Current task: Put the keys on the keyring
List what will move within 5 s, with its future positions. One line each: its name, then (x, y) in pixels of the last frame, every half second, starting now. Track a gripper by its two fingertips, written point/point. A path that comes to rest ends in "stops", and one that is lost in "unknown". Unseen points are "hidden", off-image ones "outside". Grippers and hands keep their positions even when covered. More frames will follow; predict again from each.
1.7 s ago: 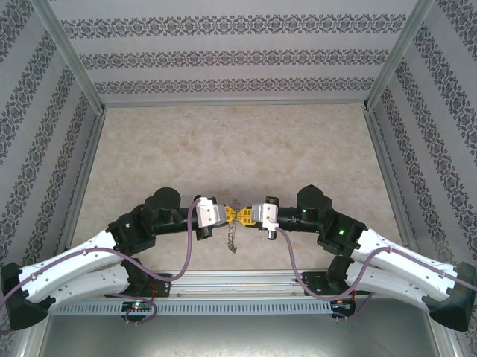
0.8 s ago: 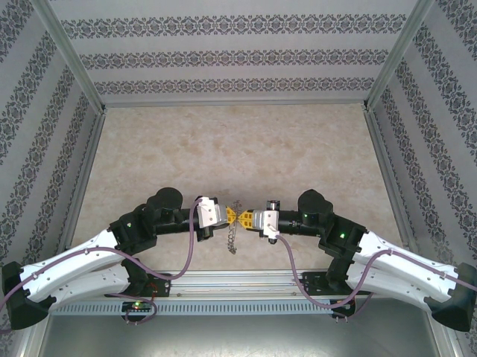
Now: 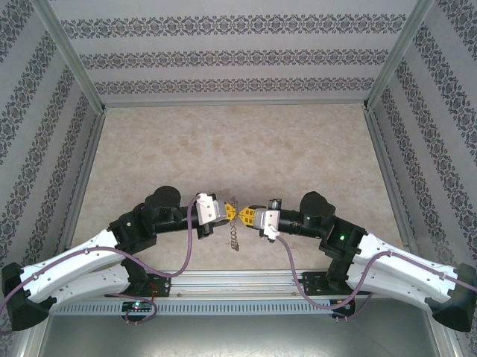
key with yellow tag: (242, 214) (240, 212) (239, 212) (239, 219) (239, 224) (238, 225) (238, 223) (240, 221) (242, 223) (241, 218) (240, 218)
robot's left gripper: (235, 211)/(236, 212) (236, 209)/(236, 210) (233, 201)/(234, 202) (237, 211)/(237, 212) (237, 214)/(237, 215) (237, 214)/(238, 215) (238, 213)/(238, 215) (239, 212)/(239, 213) (240, 216)/(240, 217) (238, 209)/(239, 213) (238, 210)/(238, 211)
robot's right gripper: (239, 216)/(240, 214) (240, 217)/(240, 214) (248, 220)/(250, 213) (245, 215)/(247, 208) (240, 218)/(241, 212) (238, 217)/(239, 215) (239, 216)/(239, 216) (240, 215)/(240, 214) (240, 219)/(241, 216) (240, 213)/(240, 212) (241, 212)/(241, 208)

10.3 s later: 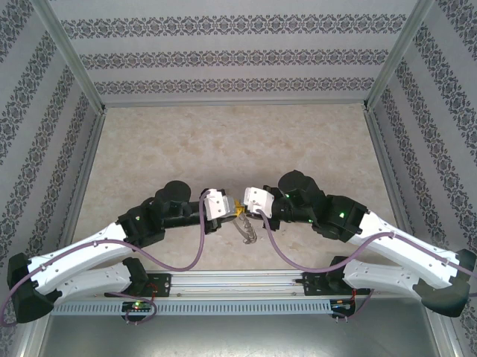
key with yellow tag: (241, 209) (238, 210) (244, 213) (244, 213) (243, 216) (239, 221) (239, 220) (240, 216) (241, 213) (241, 214) (242, 219)
robot's right gripper: (244, 208)/(244, 208) (242, 207)/(243, 206) (242, 215)/(243, 209) (242, 217)/(242, 211) (242, 215)/(242, 215) (247, 221)/(248, 212) (243, 218)/(244, 211) (242, 216)/(242, 215) (243, 211)/(243, 211) (242, 212)/(242, 209) (241, 217)/(241, 211)

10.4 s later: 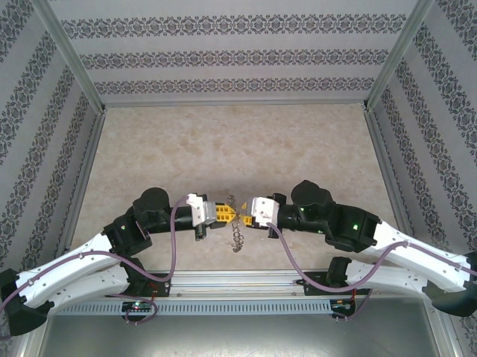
metal ring disc with small keyrings: (235, 223) (233, 225) (232, 227) (232, 228) (233, 226) (234, 224) (235, 219) (232, 196) (230, 174) (230, 175) (232, 192)
key with yellow tag: (239, 219) (240, 217) (240, 216) (239, 222) (237, 222) (239, 216) (243, 210) hidden hidden hidden hidden
robot's left gripper: (236, 214)/(236, 215) (236, 215)/(236, 216) (235, 217)/(235, 217) (234, 217)/(234, 218) (234, 217)/(234, 218) (234, 217)/(234, 217) (237, 215)/(237, 216) (231, 200)/(236, 215) (214, 190)/(230, 214) (210, 187)/(228, 210) (211, 186)/(230, 209)
robot's right gripper: (242, 217)/(243, 209) (242, 215)/(242, 212) (238, 213)/(238, 213) (242, 221)/(244, 209) (236, 227)/(237, 215) (236, 219)/(236, 217) (242, 210)/(242, 209) (243, 193)/(243, 193) (242, 158)/(242, 157) (234, 159)/(234, 159) (247, 189)/(247, 189)

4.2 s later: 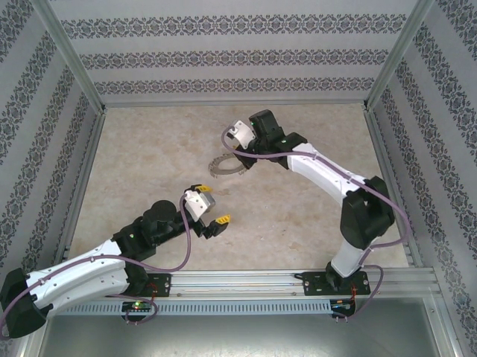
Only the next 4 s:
metal ring disc with small keyrings: (229, 164) (231, 181) (233, 198) (233, 205) stops
robot's left gripper: (213, 191)/(229, 214) (209, 186)/(228, 208) (214, 185)/(233, 207) (220, 184)/(239, 207) (188, 161)/(214, 170) (138, 166)/(166, 163) (134, 174)/(160, 172) (137, 168)/(163, 167) unknown
robot's right gripper: (236, 152)/(236, 152) (237, 168)/(238, 168) (251, 199)/(251, 199) (258, 200)/(265, 196) (279, 173)/(305, 163) (314, 171)/(340, 172) (309, 166)/(334, 166) (309, 162)/(334, 163) unknown

